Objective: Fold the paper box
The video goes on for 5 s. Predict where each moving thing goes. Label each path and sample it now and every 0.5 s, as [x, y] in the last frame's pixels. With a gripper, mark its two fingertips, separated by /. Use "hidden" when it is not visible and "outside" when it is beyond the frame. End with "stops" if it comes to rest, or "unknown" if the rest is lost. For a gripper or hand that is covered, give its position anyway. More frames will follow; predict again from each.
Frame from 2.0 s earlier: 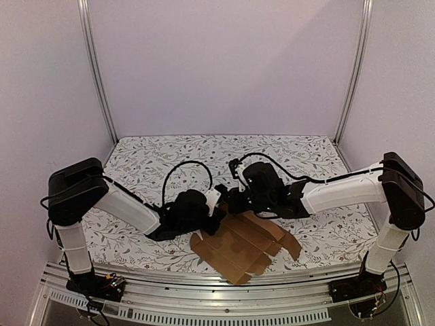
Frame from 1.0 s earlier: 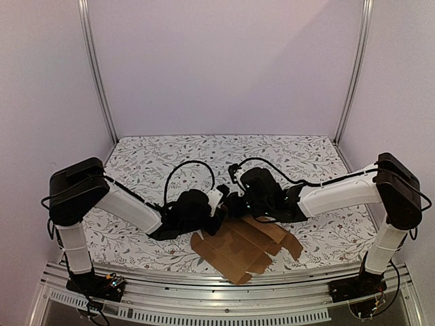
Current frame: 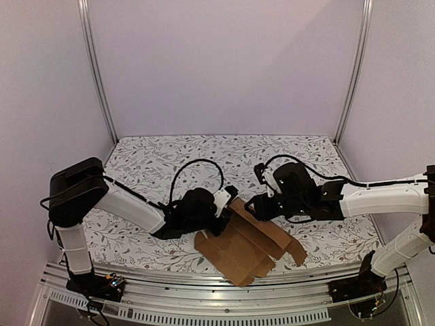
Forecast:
brown cardboard box: [246, 241] [247, 242] [248, 243] [250, 244] [249, 244] [248, 244] [249, 243] [250, 243] [249, 239] [244, 232] [242, 230]
robot's left gripper: [230, 213]/[231, 214] [232, 215]/[233, 215] [235, 216]/[236, 217] [237, 217]/[238, 217] [239, 216]/[241, 218] [238, 215]/[243, 219] [241, 211]/[244, 214] [244, 213]/[244, 213] [239, 210]/[240, 210] [221, 204]/[222, 204] [220, 205]/[221, 205]
robot's right gripper: [245, 207]/[256, 203] [245, 214]/[255, 210] [243, 214]/[253, 212] [252, 211]/[264, 208] [251, 221]/[262, 218] [249, 220]/[259, 218] [250, 220]/[259, 218] [251, 218]/[261, 216] [252, 217]/[265, 214] [256, 196]/[269, 192] [236, 195]/[237, 195]

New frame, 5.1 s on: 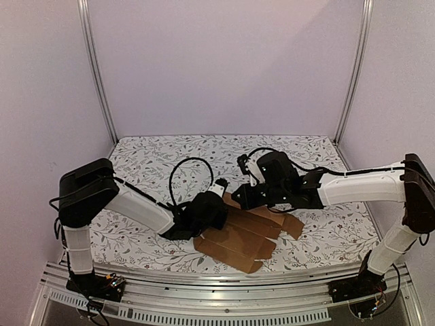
robot's left gripper: [220, 205]/[221, 205] [220, 205]/[221, 206] [217, 206]/[221, 207] [218, 209]/[218, 209] [218, 208]/[219, 209] [212, 206]/[213, 206] [208, 206]/[209, 206] [210, 211]/[211, 211] [210, 212]/[211, 212] [210, 213]/[211, 213] [213, 214]/[214, 214]
robot's right gripper: [232, 197]/[233, 197] [223, 200]/[223, 200] [222, 199]/[222, 199] [223, 200]/[223, 200] [223, 199]/[226, 199] [251, 185]/[262, 182] [272, 201]/[272, 201] [273, 201]/[273, 201] [267, 210]/[267, 210] [261, 206]/[261, 206] [264, 204]/[264, 204]

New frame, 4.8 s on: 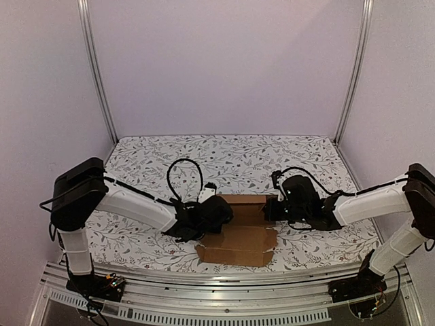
brown cardboard box: [239, 228] [235, 224] [235, 213] [236, 200] [236, 192] [235, 190] [235, 198] [234, 205] [229, 203] [220, 204] [216, 207]
robot's left gripper: [211, 215]/[212, 215] [210, 212]/[210, 212] [203, 204]/[204, 204] [214, 207]/[214, 207] [219, 203]/[220, 203] [219, 203]/[220, 203] [214, 203]/[215, 203] [212, 204]/[212, 204] [205, 199]/[206, 199] [193, 191]/[194, 192] [192, 187]/[192, 187]
robot's right gripper: [261, 206]/[261, 206] [272, 199]/[272, 199] [285, 198]/[285, 198] [278, 191]/[278, 191] [269, 178]/[269, 178] [258, 180]/[258, 179] [255, 184]/[255, 184] [260, 194]/[260, 194] [276, 194]/[277, 194] [287, 200]/[296, 191] [283, 205]/[292, 192]

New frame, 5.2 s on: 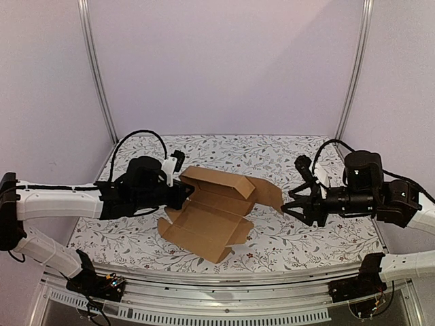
brown cardboard box: [215, 209] [214, 213] [212, 214] [210, 214] [206, 211] [205, 209] [206, 207] [207, 207] [208, 206] [212, 207] [214, 206]
robot's left gripper: [191, 188]/[192, 188] [191, 190]/[192, 191] [191, 191]/[192, 191] [189, 191]/[190, 191] [186, 190]/[187, 190] [182, 190]/[183, 191] [182, 191]/[182, 191] [180, 192]/[181, 192] [180, 194]/[181, 194] [181, 197]/[182, 197] [182, 197]/[185, 197]
robot's right gripper: [282, 209]/[288, 196] [285, 206]/[289, 195] [268, 213]/[271, 204] [253, 218]/[257, 208] [244, 211]/[250, 201] [234, 206]/[242, 198] [230, 199]/[240, 191] [229, 189]/[240, 183] [229, 183]/[238, 180] [233, 182]/[237, 181] [236, 179]/[237, 178]

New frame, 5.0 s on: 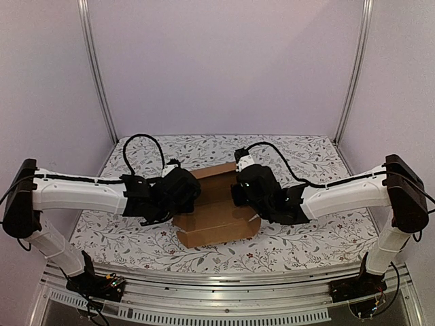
brown cardboard box: [214, 206] [215, 206] [214, 209] [218, 221] [218, 235] [217, 242] stops
robot's left gripper: [182, 196]/[185, 196] [181, 198]/[192, 198] [173, 202]/[194, 204] [157, 186]/[184, 195] [190, 191]/[190, 191] [211, 199]/[211, 199] [215, 197]/[215, 197] [221, 200]/[221, 200] stops
robot's right gripper: [236, 179]/[237, 179] [235, 178]/[236, 178] [233, 179]/[234, 179] [227, 189]/[228, 188] [219, 208]/[220, 207] [217, 208]/[218, 207] [217, 210]/[217, 210] [217, 213]/[219, 211] [217, 216]/[223, 210] [218, 213]/[223, 208] [216, 206]/[217, 206]

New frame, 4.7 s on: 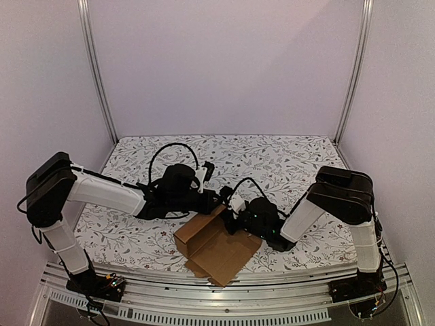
brown cardboard box: [216, 244] [216, 244] [215, 244] [215, 243] [215, 242] [215, 242] [215, 242] [215, 242] [215, 242] [212, 239] [208, 236]
robot's left gripper: [221, 200]/[221, 200] [220, 200]/[220, 200] [218, 200]/[218, 200] [214, 200]/[214, 200] [203, 194]/[203, 194] [181, 187]/[193, 191] [185, 191]/[205, 202] [203, 203]/[222, 222] [199, 212]/[211, 226] [196, 213]/[204, 223] [184, 211]/[192, 218]
robot's right gripper: [216, 208]/[218, 205] [215, 207]/[218, 205] [217, 210]/[218, 208] [217, 210]/[218, 209] [216, 211]/[224, 203] [234, 216]/[245, 204] [261, 226]/[282, 212] [273, 237]/[295, 225] [273, 239]/[295, 229] [272, 240]/[294, 230] [263, 243]/[285, 232]

